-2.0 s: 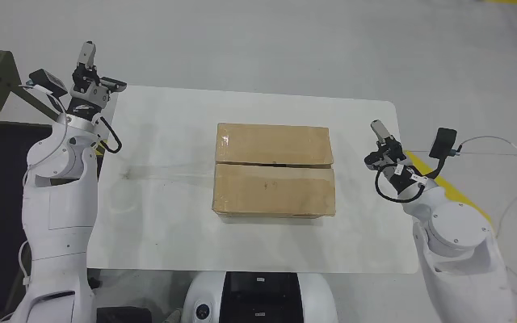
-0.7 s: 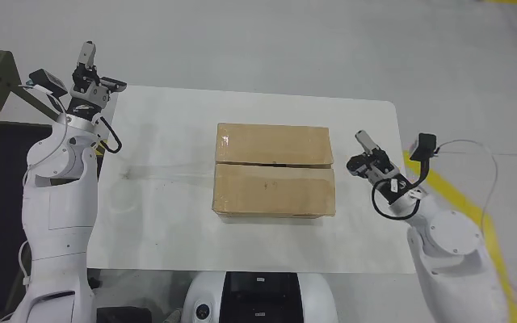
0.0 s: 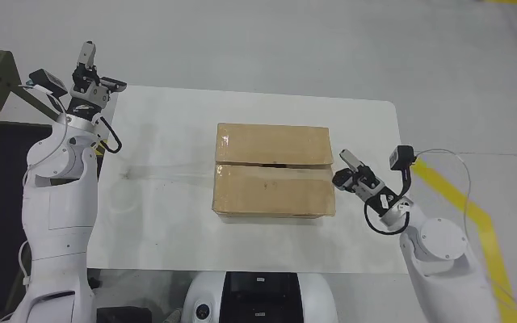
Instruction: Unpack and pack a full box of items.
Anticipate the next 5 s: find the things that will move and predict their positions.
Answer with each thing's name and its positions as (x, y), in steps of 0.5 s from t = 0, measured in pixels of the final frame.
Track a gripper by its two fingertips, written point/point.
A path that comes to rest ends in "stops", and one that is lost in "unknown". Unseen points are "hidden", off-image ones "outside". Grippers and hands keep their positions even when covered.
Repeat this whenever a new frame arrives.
robot's right gripper: (344, 150)/(337, 173) (351, 146)/(343, 168) (344, 149)/(335, 171) (352, 154)/(334, 173) (358, 175)/(332, 191) (358, 199)/(328, 213) (342, 226)/(318, 240) (321, 242)/(311, 261) (314, 233)/(310, 257) (313, 223)/(309, 250) (312, 209)/(307, 237)

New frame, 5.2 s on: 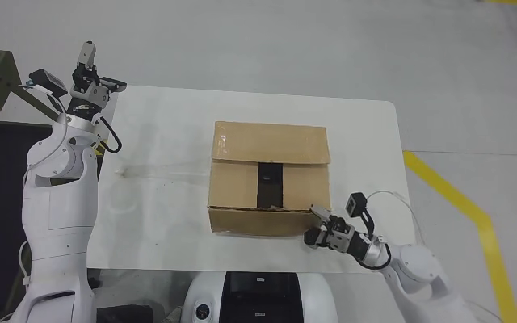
robot's left gripper: (118, 75)/(88, 42) (118, 75)/(88, 42) (118, 75)/(88, 42) (118, 75)/(88, 42) (118, 75)/(88, 42) (118, 75)/(88, 42) (141, 81)/(109, 50) (187, 106)/(153, 76) (199, 129)/(169, 104) (207, 137)/(179, 113) (225, 177)/(202, 159)
robot's right gripper: (313, 204)/(305, 234) (309, 203)/(301, 234) (331, 193)/(319, 219) (365, 167)/(350, 191) (376, 154)/(361, 177) stops

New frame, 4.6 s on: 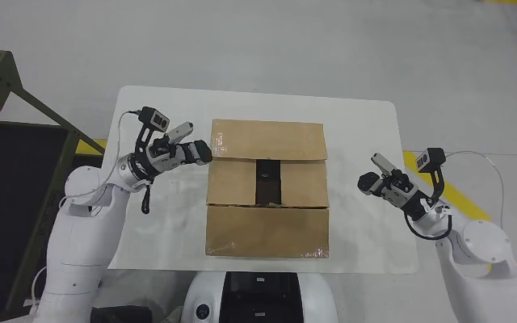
robot's left gripper: (214, 147)/(188, 125) (224, 182)/(202, 163) (219, 178)/(207, 162) (220, 163)/(208, 146) (223, 145)/(208, 127) (224, 121)/(206, 103) (224, 97)/(210, 75) (236, 93)/(229, 64) (230, 96)/(233, 67) (226, 108)/(236, 83) (216, 89)/(219, 62)

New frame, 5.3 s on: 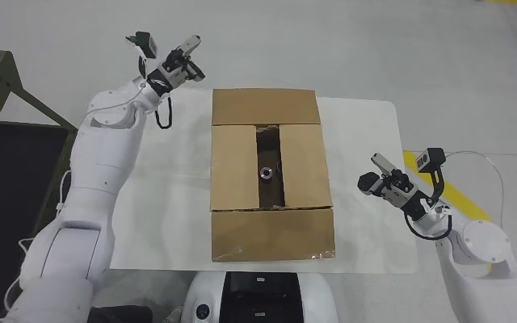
robot's left gripper: (203, 66)/(197, 37) (179, 82)/(157, 58) (164, 114)/(135, 100) (155, 126)/(128, 120) (155, 125)/(128, 120) (155, 125)/(128, 120) (155, 125)/(128, 120) (155, 125)/(128, 120) (155, 125)/(128, 120) (155, 125)/(128, 120) (162, 127)/(138, 121)
robot's right gripper: (376, 154)/(361, 178) (376, 154)/(361, 178) (376, 154)/(361, 178) (375, 155)/(360, 178) (357, 165)/(343, 190) (341, 174)/(328, 199) (342, 166)/(330, 187) (293, 172)/(294, 190) (261, 178)/(271, 192) (260, 179)/(270, 192) (241, 182)/(255, 193)

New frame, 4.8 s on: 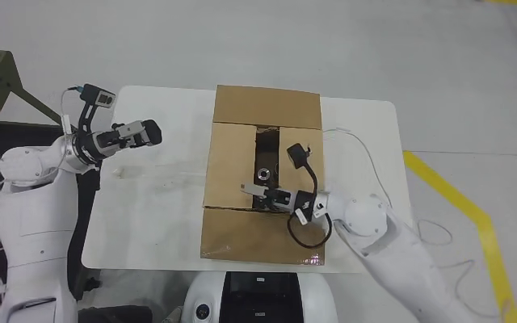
robot's left gripper: (164, 129)/(140, 126) (159, 128)/(135, 121) (159, 128)/(135, 120) (159, 128)/(135, 120) (161, 106)/(129, 95) (180, 117)/(156, 105) (181, 136)/(166, 125) (192, 153)/(186, 143) (201, 156)/(198, 147) (190, 138)/(187, 130) (219, 136)/(221, 128)
robot's right gripper: (243, 186)/(257, 196) (239, 182)/(251, 195) (226, 177)/(233, 190) (192, 185)/(203, 189) (172, 193)/(189, 194) (154, 204)/(175, 203) (192, 183)/(202, 189) (227, 180)/(227, 186) (242, 184)/(238, 189) (259, 189)/(256, 193) (279, 200)/(273, 204)

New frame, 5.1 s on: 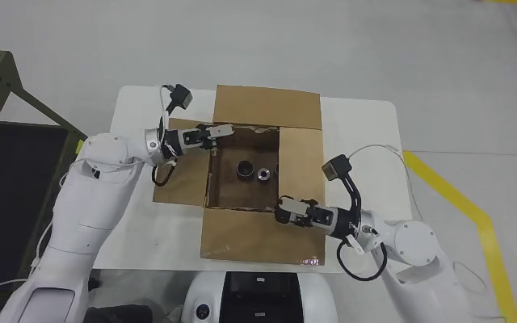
robot's left gripper: (227, 136)/(231, 129) (255, 146)/(269, 141) (269, 151)/(285, 146) (278, 152)/(297, 149) (287, 134)/(301, 128) (297, 129)/(310, 122) (296, 124)/(308, 123) (270, 117)/(280, 125) (225, 123)/(231, 130) (167, 113)/(158, 110) (142, 94)/(117, 77)
robot's right gripper: (282, 203)/(276, 207) (289, 215)/(281, 216) (285, 219)/(278, 220) (281, 226)/(277, 229) (278, 225)/(275, 232) (279, 213)/(281, 223) (296, 201)/(296, 207) (318, 190)/(318, 196) (347, 172)/(352, 187) (340, 165)/(344, 184) (334, 162)/(340, 183)

